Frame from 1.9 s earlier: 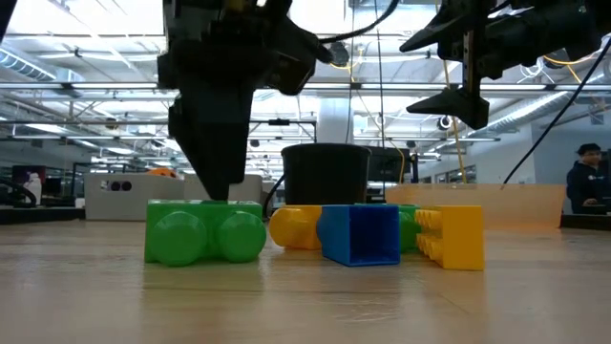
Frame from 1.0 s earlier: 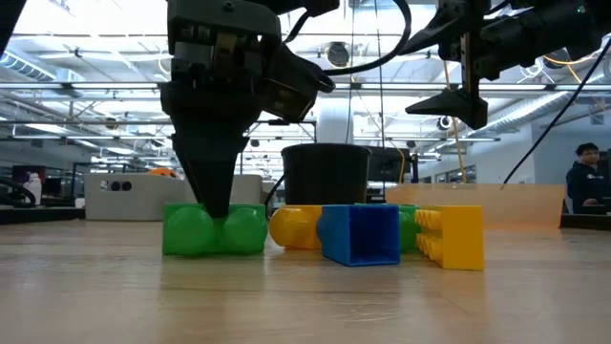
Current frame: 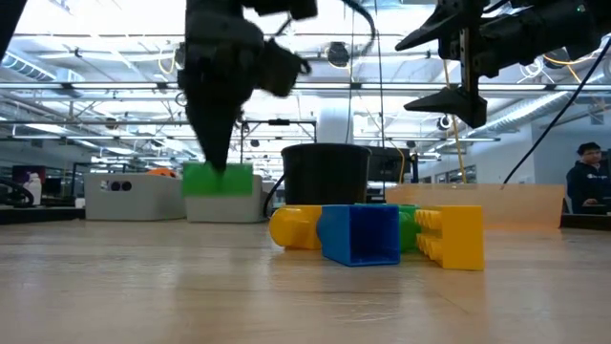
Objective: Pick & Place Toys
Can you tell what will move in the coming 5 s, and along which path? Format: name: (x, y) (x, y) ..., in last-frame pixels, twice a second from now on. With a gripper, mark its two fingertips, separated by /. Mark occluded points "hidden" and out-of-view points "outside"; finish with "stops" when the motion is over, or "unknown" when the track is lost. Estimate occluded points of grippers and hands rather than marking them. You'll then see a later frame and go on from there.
green two-stud block: (218, 180) (219, 79) (215, 109) (225, 166) (222, 178) (219, 190) hidden hidden hidden hidden hidden
robot's left gripper: (205, 187)/(205, 184) (219, 82)/(224, 78) (213, 101)/(219, 99) (223, 156)/(228, 155) (218, 183)/(225, 183) (215, 183)/(232, 180) (250, 110)/(263, 97) (297, 24)/outside (305, 9)/outside outside outside
robot's right gripper: (396, 52)/(405, 108) (395, 50)/(404, 106) (395, 48)/(403, 104) (395, 49)/(403, 105) (397, 54)/(405, 109) (397, 55)/(406, 110) (395, 48)/(403, 104) (403, 22)/(401, 88) (423, 69)/(412, 134) (382, 136)/(370, 168) (388, 209)/(373, 215)

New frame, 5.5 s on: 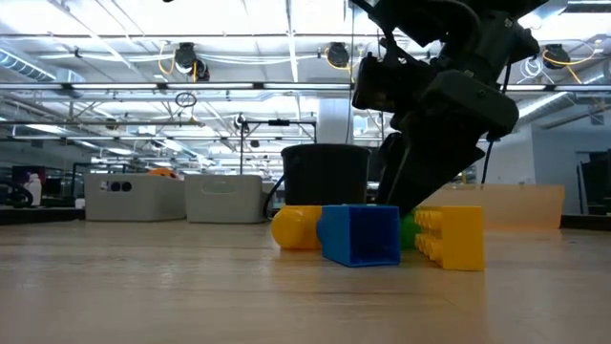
green two-stud block: (385, 227) (384, 149) (384, 71) hidden hidden hidden (393, 0) (393, 0) (392, 0) (380, 5) (323, 33)
robot's right gripper: (397, 229)/(384, 224) (395, 227)/(391, 226) (392, 136)/(390, 142) outside outside outside outside outside outside outside outside

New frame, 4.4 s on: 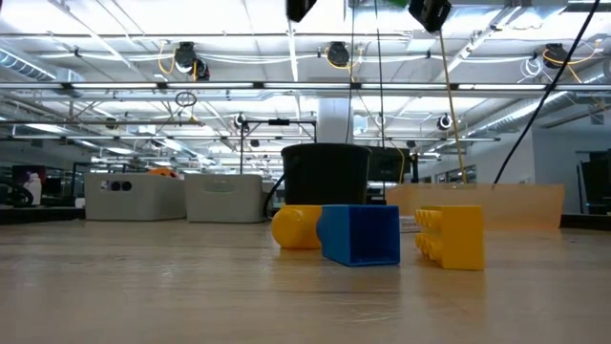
green two-stud block: (391, 0) (334, 27) (277, 55) (244, 118) (242, 167) (243, 183) stops
robot's left gripper: outside outside (303, 26)/(306, 18) (245, 98)/(249, 96) (251, 154)/(254, 153) (250, 171)/(255, 170) (248, 150)/(258, 145) (265, 85)/(274, 70) outside outside (322, 11)/outside
robot's right gripper: outside outside outside outside outside/(368, 10) (375, 52)/(380, 66) (369, 43)/(372, 58) (381, 19)/(380, 40) outside/(440, 11) outside/(502, 48) (549, 15)/(469, 86)

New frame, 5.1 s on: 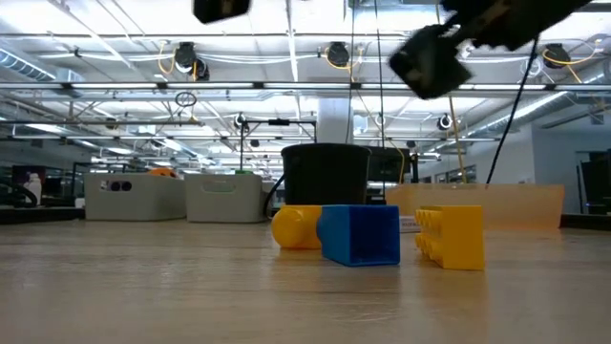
yellow eight-stud brick: (450, 236) (450, 236) (450, 236) (448, 238) (449, 239) (457, 242) (457, 242) (457, 242) (462, 241) (445, 205) (374, 88)
robot's left gripper: (316, 7)/outside outside outside outside outside outside outside outside outside outside outside
robot's right gripper: (527, 32)/(447, 93) (472, 181)/(399, 186) (466, 235)/(394, 218) (439, 227)/(407, 219) (434, 222)/(423, 220) (445, 120)/(415, 140) (392, 74)/(401, 118) (430, 157)/(453, 196) (429, 211)/(456, 246) (439, 238)/(452, 255) (335, 40)/(344, 71)

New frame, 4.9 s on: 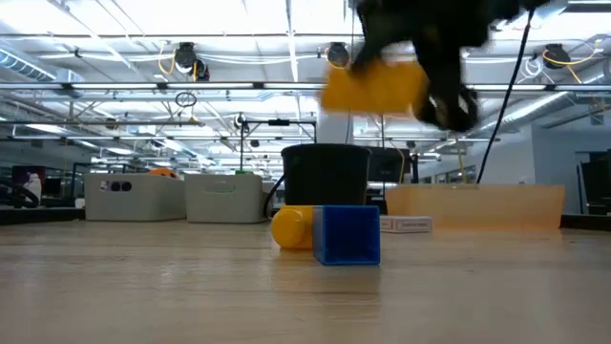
yellow eight-stud brick: (374, 88) hidden hidden hidden hidden hidden hidden hidden hidden (240, 70) (243, 110)
robot's left gripper: outside outside outside outside outside outside outside outside outside (253, 32)/(259, 23) (246, 116)/(253, 111)
robot's right gripper: (366, 104)/(376, 131) outside outside outside outside outside outside outside outside outside outside

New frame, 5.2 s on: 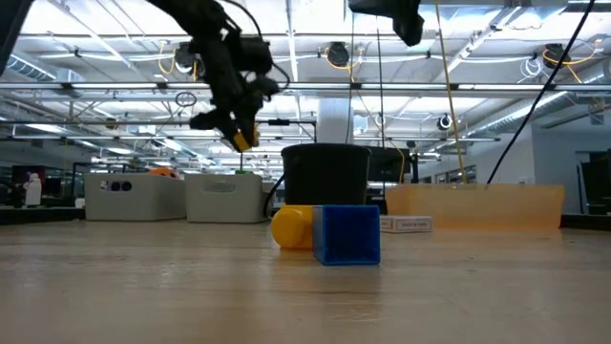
yellow eight-stud brick: (245, 138) (239, 166) (227, 178) (225, 189) stops
robot's left gripper: (246, 142)/(254, 138) (233, 176)/(241, 173) (218, 187)/(226, 185) (213, 186)/(230, 180) (233, 119)/(244, 108) (270, 17)/outside outside outside outside outside outside
robot's right gripper: outside/(351, 8) outside/(354, 15) outside/(355, 17) outside/(355, 17) outside/(354, 20) outside/(351, 13) (354, 76)/(371, 96) (371, 158)/(388, 164) (370, 160)/(390, 168) (369, 181)/(399, 191) (380, 203)/(413, 212)

